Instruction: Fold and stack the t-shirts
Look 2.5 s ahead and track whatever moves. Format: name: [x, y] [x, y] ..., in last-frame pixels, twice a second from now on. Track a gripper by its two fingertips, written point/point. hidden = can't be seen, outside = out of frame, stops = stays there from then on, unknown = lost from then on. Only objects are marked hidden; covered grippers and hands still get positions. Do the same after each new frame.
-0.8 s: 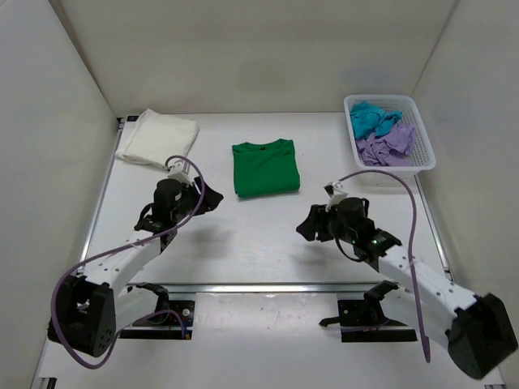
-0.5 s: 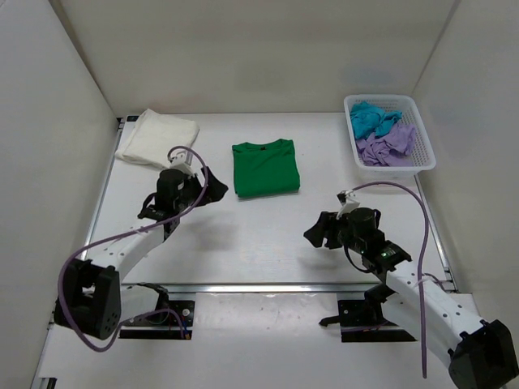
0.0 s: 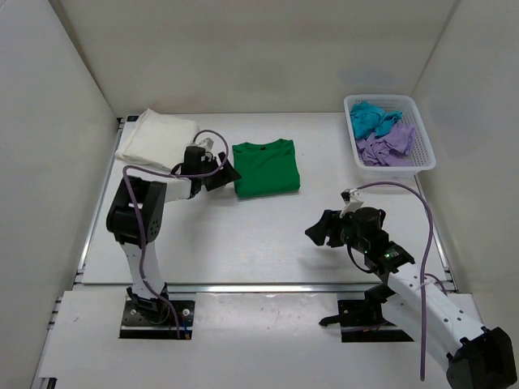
folded green t-shirt: [266, 169] [273, 169] [249, 145] [202, 119] [170, 135] [163, 135]
robot's left gripper: [224, 182]/[239, 176] [246, 166]/[257, 163] [257, 138]/[257, 138] [162, 113]/[162, 113] [128, 149]/[142, 133] [174, 154]/[193, 140]

